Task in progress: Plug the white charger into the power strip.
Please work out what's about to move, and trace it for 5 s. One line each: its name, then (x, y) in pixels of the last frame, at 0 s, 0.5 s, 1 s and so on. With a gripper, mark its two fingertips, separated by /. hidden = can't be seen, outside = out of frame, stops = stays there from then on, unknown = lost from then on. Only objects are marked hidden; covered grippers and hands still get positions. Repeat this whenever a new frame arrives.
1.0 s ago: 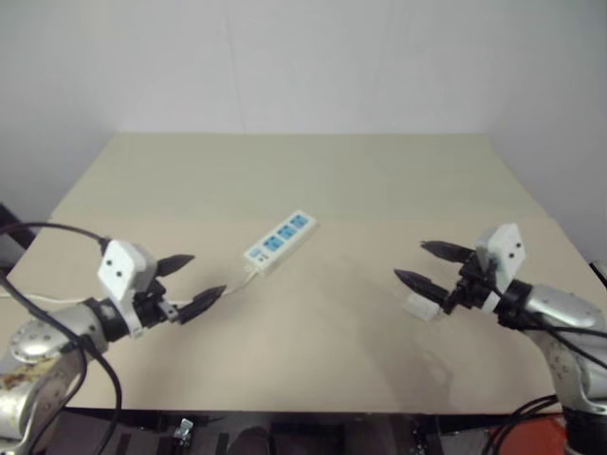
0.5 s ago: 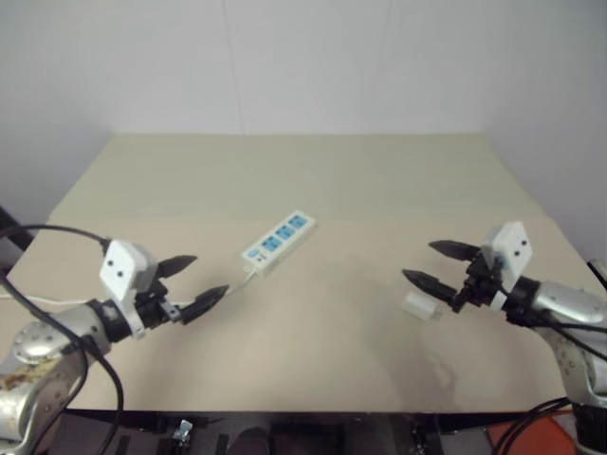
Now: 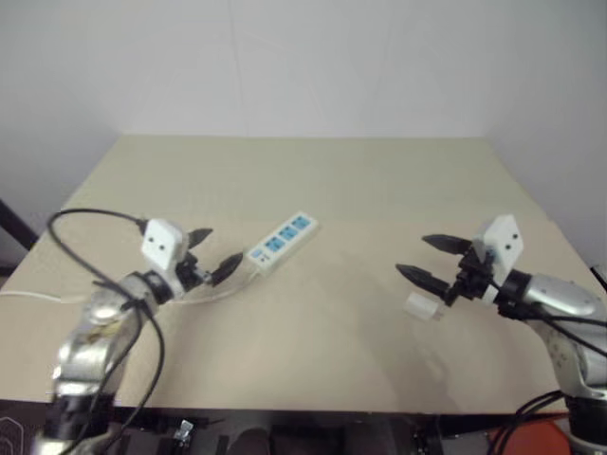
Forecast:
white power strip with blue sockets: (281, 242) (281, 242) (290, 255) (301, 272) (312, 288) (322, 320) stops
white charger: (422, 306) (422, 306) (423, 307) (425, 308) (427, 309) (427, 309) (427, 309) (427, 309) (427, 309) (383, 255) (345, 255)
left gripper: (212, 229)/(244, 252) (255, 227)/(280, 249) (266, 244)/(288, 268) (274, 260)/(293, 288) (283, 277)/(298, 308) (292, 302)/(297, 342) (295, 302)/(300, 341) (295, 301)/(299, 341) (294, 301)/(299, 341) (292, 301)/(298, 340) (289, 301)/(296, 340)
right gripper: (422, 238)/(396, 264) (421, 231)/(393, 259) (420, 228)/(391, 257) (420, 225)/(391, 253) (421, 221)/(391, 249) (419, 224)/(391, 253) (425, 263)/(400, 287) (425, 288)/(406, 308) (422, 297)/(408, 315) (372, 246)/(364, 255) (338, 240)/(328, 250)

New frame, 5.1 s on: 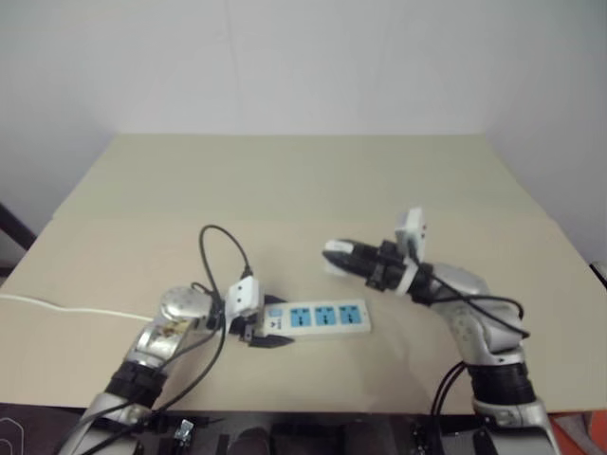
white charger: (338, 258) (320, 275) (304, 286) (293, 296) (298, 300) stops
left gripper: (288, 301)/(295, 340) (286, 301)/(292, 340) (286, 300)/(292, 339) (286, 300)/(292, 338) (286, 300)/(293, 338) (287, 301)/(293, 339) (288, 303)/(294, 341) (285, 303)/(289, 343) (265, 298)/(262, 341) (226, 281)/(229, 327) (216, 280)/(221, 326)
right gripper: (332, 241)/(322, 252) (314, 259)/(304, 273) (297, 272)/(289, 286) (285, 282)/(277, 298) (290, 286)/(282, 302) (289, 287)/(283, 304) (293, 290)/(287, 312) (298, 289)/(294, 328) (332, 279)/(327, 316) (401, 254)/(393, 293) (415, 259)/(407, 298)

